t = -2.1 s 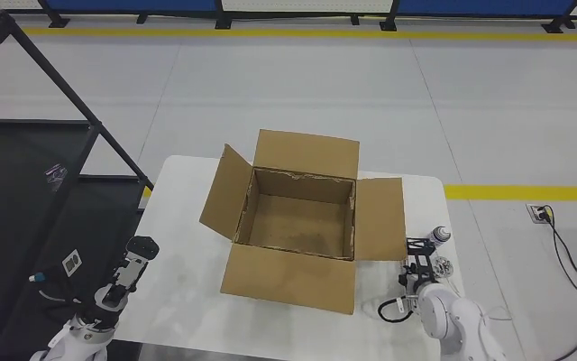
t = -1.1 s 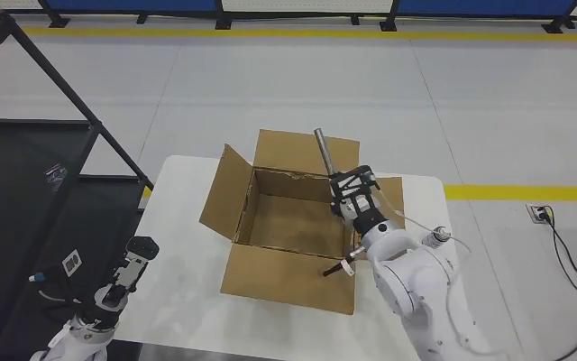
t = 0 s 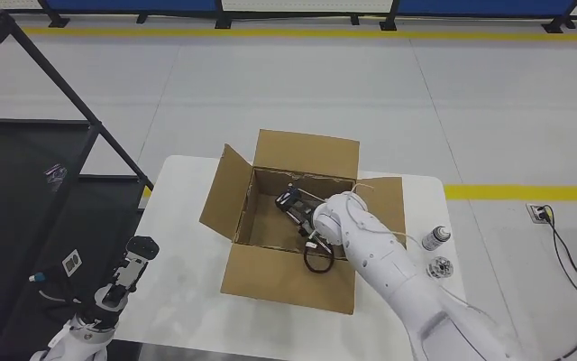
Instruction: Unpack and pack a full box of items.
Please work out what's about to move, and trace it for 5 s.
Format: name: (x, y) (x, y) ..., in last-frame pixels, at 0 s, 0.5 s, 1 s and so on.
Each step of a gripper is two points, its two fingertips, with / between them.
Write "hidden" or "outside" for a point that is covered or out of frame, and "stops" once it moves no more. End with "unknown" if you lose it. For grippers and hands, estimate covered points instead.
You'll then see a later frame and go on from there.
round metal part: (440, 268) (440, 268) (440, 268) (440, 268) (440, 268) (391, 252) (330, 231) (270, 211) (275, 219) (280, 227) (281, 228)
robot's right gripper: (296, 231)/(309, 218) (291, 211)/(304, 199) (340, 238)/(386, 213) (422, 269)/(475, 279) (418, 260)/(458, 271) (443, 235)/(465, 240) (324, 198)/(346, 189) (260, 216)/(277, 205) (262, 227)/(287, 212) (260, 212)/(296, 191) (327, 216)/(377, 201)

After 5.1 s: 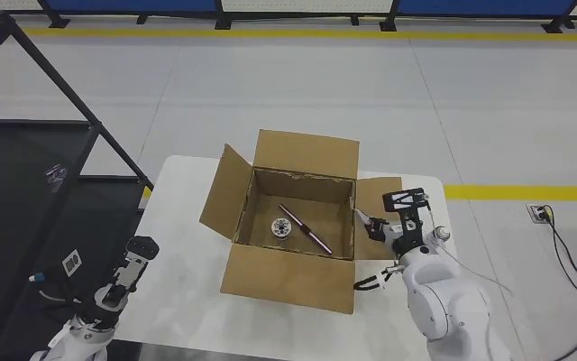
small spray can: (436, 238) (436, 238) (436, 238) (435, 203) (334, 197) (311, 208) stops
robot's left gripper: (148, 238)/(136, 264) (148, 238)/(136, 264) (148, 238)/(136, 264) (148, 238)/(136, 264) (148, 238)/(136, 264) (148, 238)/(136, 264) (148, 238)/(136, 264) (152, 227)/(155, 248) (205, 219)/(223, 239) (234, 220)/(258, 244) (252, 219)/(280, 242)
robot's right gripper: (350, 213)/(406, 203) (421, 225)/(472, 238) (423, 228)/(453, 236) (443, 198)/(457, 201) (311, 193)/(324, 187) (303, 203)/(314, 198) (298, 210)/(320, 201) (292, 204)/(338, 189) (326, 220)/(366, 203) (390, 207)/(416, 206) (381, 217)/(393, 213)

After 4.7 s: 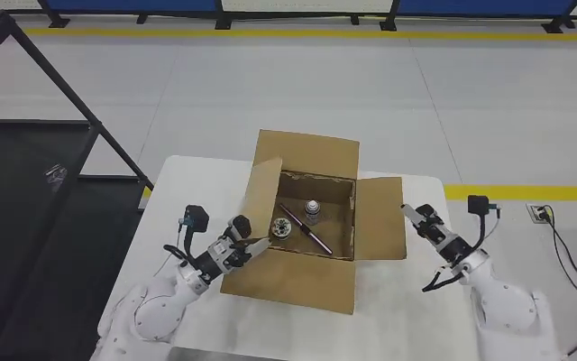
cardboard box: (302, 220) (301, 220) (296, 221) (296, 221) (296, 221) (296, 221) (296, 219) (298, 207) (299, 209) (299, 214) (297, 217)
robot's left gripper: (243, 219)/(269, 241) (254, 219)/(283, 240) (250, 217)/(278, 231) (246, 216)/(270, 227) (193, 224)/(208, 236) (211, 282)/(216, 290) (229, 284)/(219, 294) (233, 263)/(220, 274) (235, 232)/(242, 244) (244, 220)/(263, 232) (250, 215)/(276, 228)
robot's right gripper: (402, 207)/(418, 210) (372, 224)/(378, 210) (326, 211)/(335, 198) (297, 219)/(321, 204) (303, 208)/(327, 192) (319, 186)/(342, 180) (345, 152)/(369, 165) (343, 143)/(361, 160) (359, 139)/(358, 152) (354, 157)/(352, 158) (330, 169)/(337, 179)

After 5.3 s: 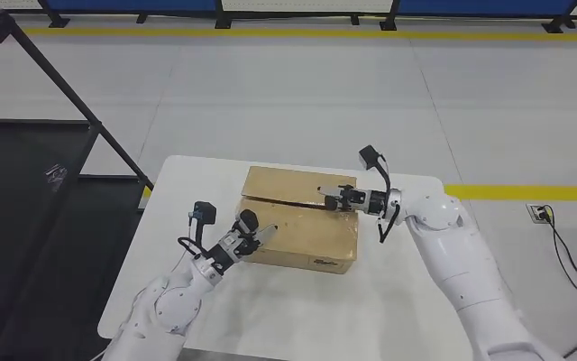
robot's left gripper: (250, 213)/(275, 228) (218, 203)/(240, 215) (153, 234)/(172, 233) (168, 229)/(198, 234) (180, 218)/(218, 227) (200, 212)/(237, 225) (207, 204)/(245, 213) (194, 197)/(232, 197) (179, 192)/(214, 184) (176, 187)/(207, 176) (171, 176)/(197, 165)
robot's right gripper: (320, 188)/(327, 197) (319, 195)/(323, 206) (319, 198)/(321, 207) (314, 200)/(317, 207) (311, 194)/(319, 203) (311, 191)/(317, 204) (309, 192)/(315, 205) (310, 194)/(316, 205) (310, 194)/(316, 205) (310, 194)/(316, 205) (312, 188)/(317, 201)

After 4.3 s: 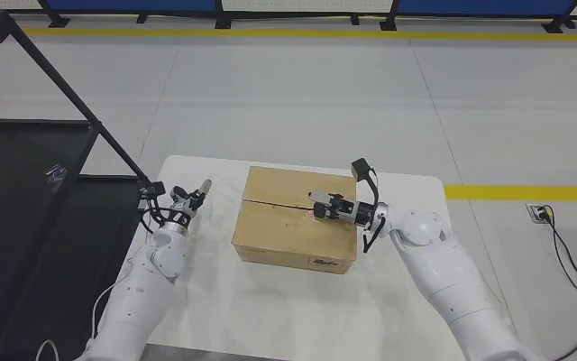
robot's left gripper: (177, 191)/(210, 181) (174, 180)/(202, 169) (160, 179)/(186, 167) (184, 207)/(216, 218) (196, 202)/(231, 212) (201, 191)/(239, 198) (183, 180)/(220, 177) (167, 171)/(200, 164) (168, 173)/(202, 164) (174, 211)/(209, 214) (175, 209)/(189, 210)

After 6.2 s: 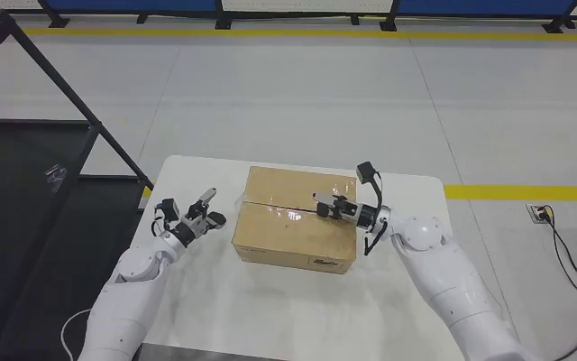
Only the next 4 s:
robot's left gripper: (221, 218)/(212, 188) (239, 211)/(223, 177) (238, 198)/(212, 166) (222, 183)/(187, 160) (214, 175)/(172, 156) (213, 179)/(172, 158) (191, 169)/(184, 166) (186, 171)/(181, 169) (190, 171)/(167, 166)

